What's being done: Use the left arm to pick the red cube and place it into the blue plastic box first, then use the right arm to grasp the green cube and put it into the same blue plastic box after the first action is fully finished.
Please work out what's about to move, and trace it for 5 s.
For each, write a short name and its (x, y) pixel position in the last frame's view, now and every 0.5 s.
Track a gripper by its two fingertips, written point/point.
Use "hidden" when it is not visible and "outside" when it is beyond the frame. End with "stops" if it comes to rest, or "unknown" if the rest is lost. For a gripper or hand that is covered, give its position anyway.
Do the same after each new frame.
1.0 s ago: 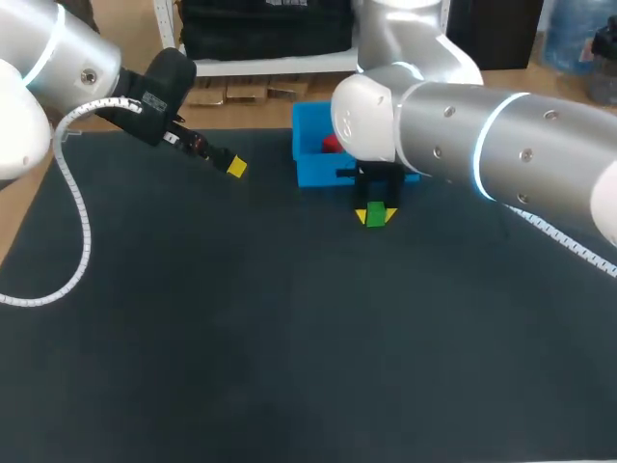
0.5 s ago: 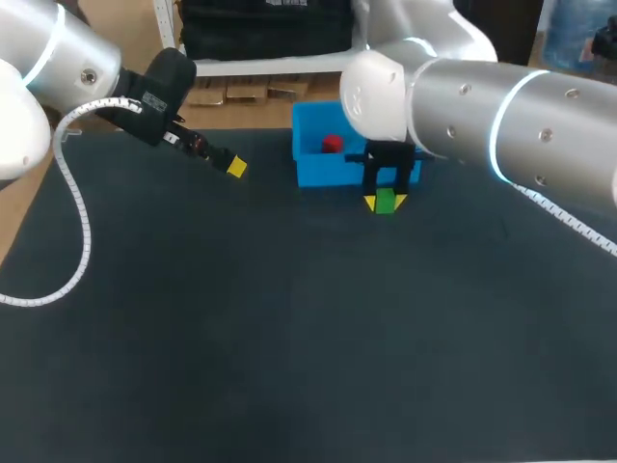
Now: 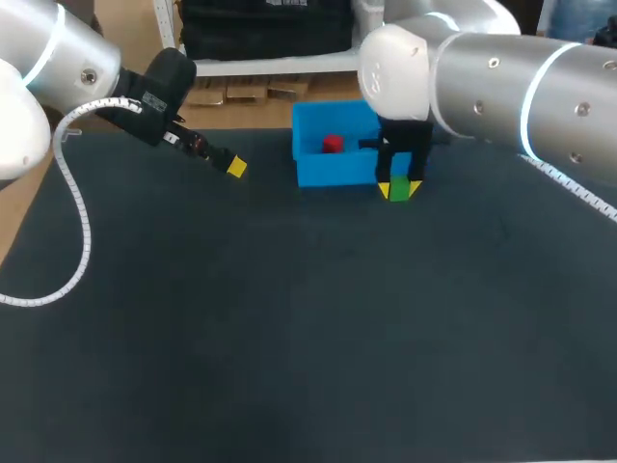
green cube: (399, 189) (409, 175) (412, 157) (416, 139) (415, 119) (411, 98) (402, 78) (398, 75) (397, 76) (395, 78) (392, 81)
robot's right gripper: (389, 196)/(407, 195) (397, 182)/(415, 181) (399, 168)/(417, 167) (403, 149)/(421, 147) (403, 127)/(421, 124) (398, 107)/(416, 104) (388, 82)/(405, 80) (384, 82)/(401, 80) (383, 79)/(400, 78) (373, 78)/(389, 76) (372, 82)/(388, 80)

